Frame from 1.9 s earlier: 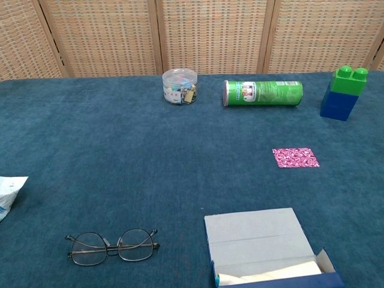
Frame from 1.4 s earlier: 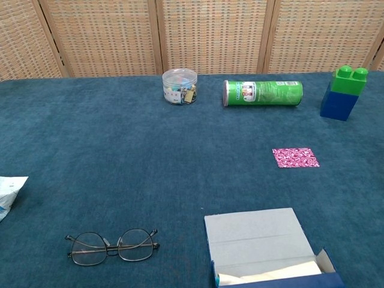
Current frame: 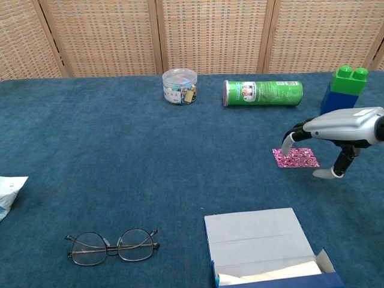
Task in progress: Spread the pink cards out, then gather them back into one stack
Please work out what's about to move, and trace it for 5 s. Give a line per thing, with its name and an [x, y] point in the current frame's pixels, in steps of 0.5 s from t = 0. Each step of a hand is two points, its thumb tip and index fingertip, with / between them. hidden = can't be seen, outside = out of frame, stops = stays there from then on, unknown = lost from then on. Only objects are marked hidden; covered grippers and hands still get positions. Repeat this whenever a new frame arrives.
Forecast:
pink patterned card: [296, 158] [299, 158] [314, 158] [340, 158] [351, 158] stops
pink patterned card: [296, 158] [297, 158] [303, 158] [310, 158] [310, 158] [310, 158] [311, 159] [314, 164] [320, 175] [324, 182] [324, 182]
silver robot hand: [314, 173]/[284, 154] [323, 177]/[293, 159] [342, 180]/[311, 162] [369, 180]/[337, 162] [376, 175]/[343, 157] [363, 170]/[331, 153] [346, 174]/[315, 158] [348, 183]/[315, 167] [358, 197]/[322, 178] [367, 192]/[327, 168] [375, 158]/[339, 127]

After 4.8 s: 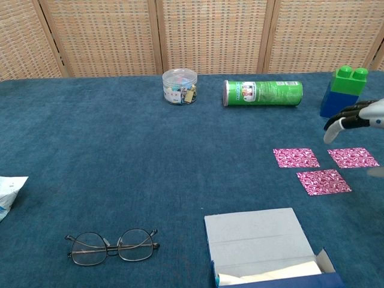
pink patterned card: [296, 158] [296, 158] [296, 158] [296, 158] [296, 158] [296, 158] [296, 158] [296, 157] [295, 157] [296, 157] [305, 148]
silver robot hand: [368, 172]/[327, 142] [383, 136]/[356, 106] [334, 152]/[310, 124] [309, 156]/[293, 131] [307, 162]/[293, 138] [309, 166]/[296, 143] [311, 168]/[297, 145] [310, 168]/[298, 146] [310, 168]/[298, 146] [311, 168]/[298, 146] [320, 158]/[308, 138]

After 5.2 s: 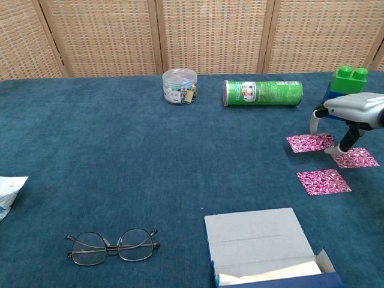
pink patterned card: [311, 143] [342, 145] [360, 154] [359, 154] [356, 156] stops
silver robot hand: [326, 151]/[314, 133] [358, 154]/[344, 135] [378, 162]/[362, 143] [376, 162]/[359, 144] [380, 163]/[356, 139] [366, 168]/[343, 144] [350, 176]/[329, 153] [343, 186]/[323, 163] [342, 193]/[322, 167] stops

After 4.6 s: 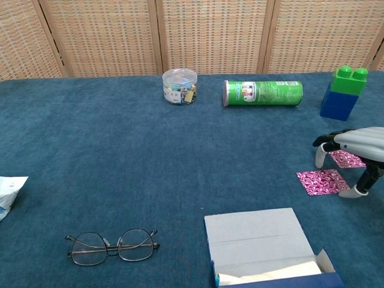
pink patterned card: [324, 182] [324, 182] [324, 182] [324, 182] [324, 182] [324, 181] [327, 177] [336, 152] [352, 145] [355, 151] [358, 156]
silver robot hand: [340, 194]/[319, 167] [340, 194]/[321, 168] [339, 194]/[321, 168] [339, 194]/[321, 169] [340, 194]/[322, 169] [340, 192]/[323, 168] [343, 187]/[326, 164] [353, 162]/[336, 140] [368, 154]/[352, 133] [373, 158]/[355, 138] [376, 159]/[357, 137]

